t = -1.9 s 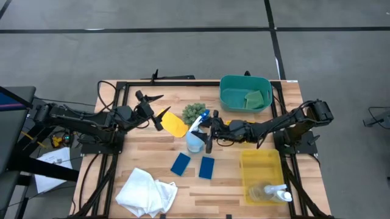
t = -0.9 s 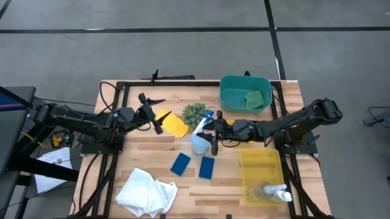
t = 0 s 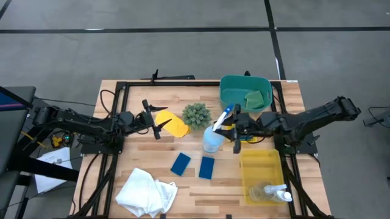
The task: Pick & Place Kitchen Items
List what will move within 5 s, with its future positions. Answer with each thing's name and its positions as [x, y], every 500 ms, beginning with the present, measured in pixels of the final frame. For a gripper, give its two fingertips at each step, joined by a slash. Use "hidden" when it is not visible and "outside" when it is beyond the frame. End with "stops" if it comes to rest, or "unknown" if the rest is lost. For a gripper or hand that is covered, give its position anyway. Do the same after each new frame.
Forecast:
blue spray bottle: [215, 133] [225, 131] [237, 134] [246, 139] [255, 149] [261, 158] [266, 163] [271, 167] stops
robot's right gripper: [213, 130]/[214, 124] [226, 128]/[226, 122] [241, 132]/[240, 126] [251, 138]/[249, 132] [256, 149]/[254, 143] [264, 157]/[262, 152] [269, 161]/[266, 156] [270, 166]/[267, 160] [271, 173]/[268, 168] [272, 174]/[267, 164] [275, 171]/[269, 159]

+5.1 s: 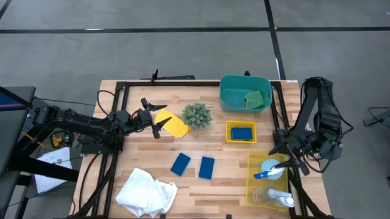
blue spray bottle: [271, 170] [272, 166] [274, 163] [276, 163] [276, 162] [276, 163] [277, 164] [279, 166] [279, 168] stops
robot's right gripper: [275, 166]/[269, 155] [269, 153]/[265, 142] [264, 144]/[263, 133] [266, 132]/[265, 122] [266, 105]/[269, 100] [256, 118]/[256, 118] [251, 129]/[251, 129] [251, 132]/[251, 132] [252, 141]/[252, 141] [253, 148]/[253, 148] [259, 150]/[259, 150]

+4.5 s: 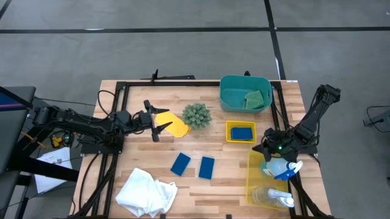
blue spray bottle: [279, 168] [280, 169] [280, 170] [282, 174] [283, 180] [284, 184] stops
robot's right gripper: [253, 148]/[253, 148] [259, 150]/[259, 150] [261, 154]/[261, 154] [261, 163]/[261, 163] [261, 174]/[261, 174] [255, 164]/[255, 164] [257, 152]/[257, 152] [258, 149]/[258, 149] [257, 150]/[257, 150] [254, 153]/[254, 153] [252, 147]/[252, 147]

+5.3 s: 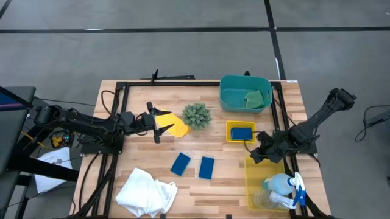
blue spray bottle: [283, 186] [283, 186] [282, 184] [281, 183] [279, 181] stops
robot's right gripper: [251, 155]/[251, 155] [249, 162]/[249, 162] [245, 160]/[245, 160] [243, 156]/[243, 156] [243, 154]/[243, 154] [242, 152]/[242, 152] [244, 154]/[244, 154] [241, 146]/[241, 146] [224, 144]/[224, 144] [227, 144]/[227, 144] [234, 136]/[234, 136]

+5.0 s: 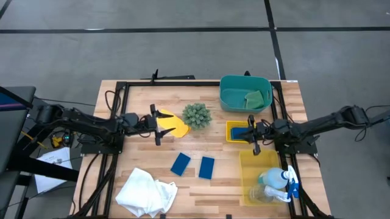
yellow cloth: [172, 123] [172, 123] [172, 123] [172, 123] [174, 125] [177, 130] [176, 131] [176, 133] [160, 143] [168, 146] [179, 148]
robot's left gripper: [174, 116]/[176, 128] [177, 115]/[179, 126] [173, 112]/[176, 122] [168, 111]/[172, 120] [172, 118]/[176, 127] [170, 125]/[173, 132] [170, 130]/[171, 134] [171, 133]/[171, 133] [161, 138]/[161, 138] [166, 142]/[166, 142] [177, 146]/[177, 146]
robot's right gripper: [234, 136]/[234, 136] [239, 133]/[239, 133] [243, 133]/[243, 133] [245, 133]/[245, 133] [245, 135]/[245, 135] stops

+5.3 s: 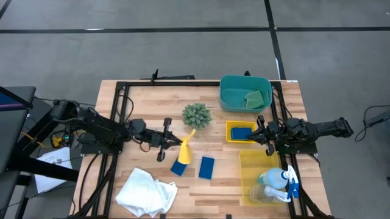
yellow cloth: [186, 148] [197, 142] [202, 139] [202, 139] [202, 139] [202, 137] [204, 139] [204, 137] [205, 135] [205, 135] [208, 137]
robot's left gripper: [183, 144]/[183, 144] [201, 137]/[201, 137] [201, 137]/[201, 137] [201, 137]/[201, 138] [201, 138]/[201, 138] [201, 136]/[201, 136] [201, 136]/[201, 136] [201, 136]/[201, 136] [201, 137]/[201, 137] [195, 125]/[195, 129] [175, 129]/[175, 136]
robot's right gripper: [246, 137]/[246, 136] [248, 140]/[247, 139] [249, 140]/[249, 137] [243, 142]/[242, 129] [221, 141]/[219, 128] [205, 144]/[204, 131] [200, 144]/[200, 132] [200, 141]/[200, 134] [200, 138]/[200, 138] [202, 137]/[202, 137] [209, 136]/[209, 136]

